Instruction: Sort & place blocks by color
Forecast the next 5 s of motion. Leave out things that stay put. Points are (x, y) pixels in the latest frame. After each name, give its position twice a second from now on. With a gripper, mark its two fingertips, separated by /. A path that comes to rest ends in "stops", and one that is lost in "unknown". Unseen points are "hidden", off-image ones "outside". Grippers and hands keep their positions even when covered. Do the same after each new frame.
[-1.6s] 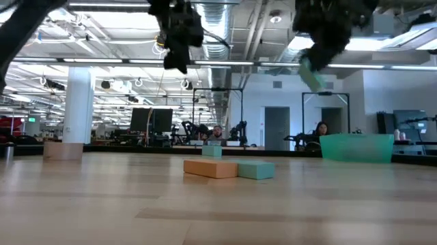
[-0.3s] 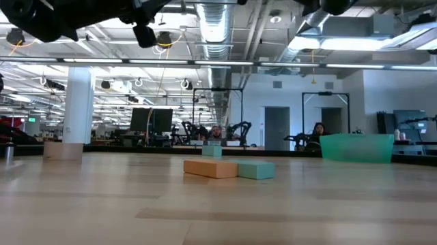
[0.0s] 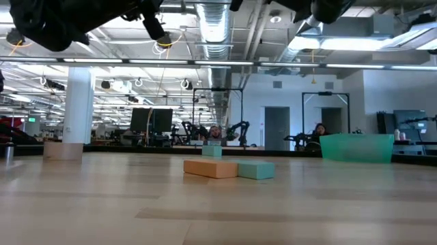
robot's left gripper: outside outside outside outside outside (7, 10)/(8, 5) outside outside outside (66, 92)/(60, 75) (79, 132)/(88, 128)
robot's right gripper: outside outside outside outside outside outside/(225, 0) outside/(223, 10) outside/(224, 10) outside/(229, 14) (243, 36)/(240, 78) (244, 26)/(243, 66)

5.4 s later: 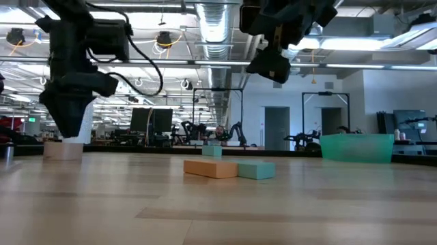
brown cardboard ring: (63, 151) (57, 151) (93, 130) hidden hidden hidden hidden (267, 10) (310, 63) (336, 104) hidden
robot's left gripper: (68, 136)/(75, 135) (50, 158)/(53, 160) (70, 149)/(71, 148) outside outside outside outside (206, 17)/outside (196, 71)/(197, 46) stops
robot's right gripper: (252, 34)/(250, 72) (256, 41)/(253, 77) (249, 39)/(248, 64) outside outside outside outside outside (314, 59)/(312, 64) (333, 100)/(338, 100) (328, 106)/(337, 105)

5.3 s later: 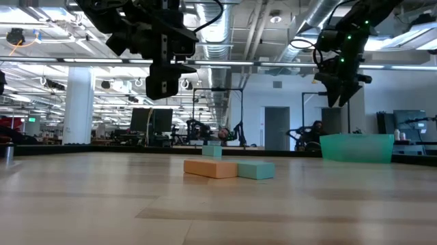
orange block: (210, 168) (210, 168) (210, 168) (210, 168) (210, 168) (214, 168) (212, 131) (207, 68) (201, 5) (205, 2) (220, 1)
robot's left gripper: (194, 71)/(196, 44) (188, 81)/(187, 56) (182, 98)/(166, 94) (211, 133)/(193, 129) (211, 161)/(179, 162) (208, 171)/(188, 173) (190, 116)/(182, 110) (188, 36)/(184, 23) (197, 17)/(192, 2) (200, 10)/outside (206, 9)/outside
robot's right gripper: (328, 106)/(338, 106) (304, 93)/(311, 101) (302, 77)/(305, 89) (308, 74)/(310, 85) (309, 75)/(311, 85) (309, 75)/(311, 85) (298, 63)/(297, 75) outside outside outside outside

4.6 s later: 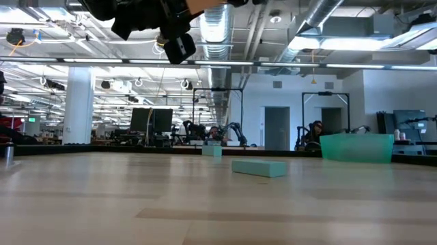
orange block: (206, 1) (224, 1) hidden hidden hidden hidden hidden hidden hidden hidden hidden
teal block: (259, 168) (259, 168) (259, 168) (259, 168) (259, 168) (259, 168) (259, 168) (259, 168) (235, 155) (117, 91) (23, 40)
robot's left gripper: (200, 10)/outside (206, 16)/outside (195, 75)/(193, 57) (196, 75)/(193, 58) (197, 76)/(194, 59) (197, 100)/(189, 86) (248, 112)/(231, 108) (267, 163)/(245, 167) (258, 175)/(247, 175) (157, 93)/(146, 84) outside
robot's right gripper: outside outside (436, 15)/(429, 26) outside outside outside outside outside outside outside outside

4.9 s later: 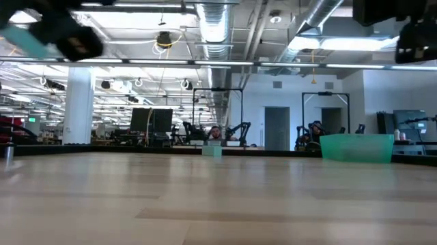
robot's left gripper: (38, 50)/(20, 34) outside outside outside outside (110, 62)/(89, 43) (156, 51)/(169, 32) (154, 71)/(168, 58) (185, 110)/(207, 99) (203, 137)/(227, 129) (201, 155)/(224, 149)
robot's right gripper: outside (387, 5)/(383, 48) (370, 7)/(368, 48) (361, 13)/(358, 52) (342, 25)/(340, 59) (278, 47)/(284, 69) (226, 95)/(237, 106) (227, 97)/(237, 104) (272, 54)/(279, 64) (287, 40)/(291, 51) (296, 36)/(294, 47)

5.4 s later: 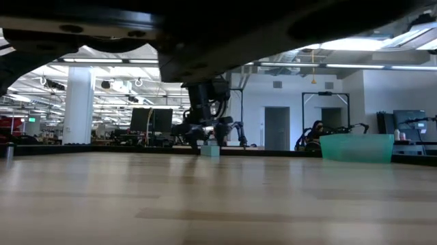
teal block: (210, 151) (205, 142) (197, 117) hidden hidden hidden hidden hidden hidden hidden hidden
robot's left gripper: (196, 155)/(217, 150) (197, 154)/(206, 153) (198, 127)/(204, 125) (168, 46)/(171, 43) outside outside outside outside (113, 56)/(101, 27) (168, 27)/(170, 14) outside
robot's right gripper: (297, 31)/(293, 44) (301, 24)/(296, 37) (301, 23)/(298, 37) outside/(290, 14) outside outside/(285, 0) outside/(283, 8) outside/(292, 12) outside/(302, 15) outside/(296, 8) (308, 13)/(308, 18)

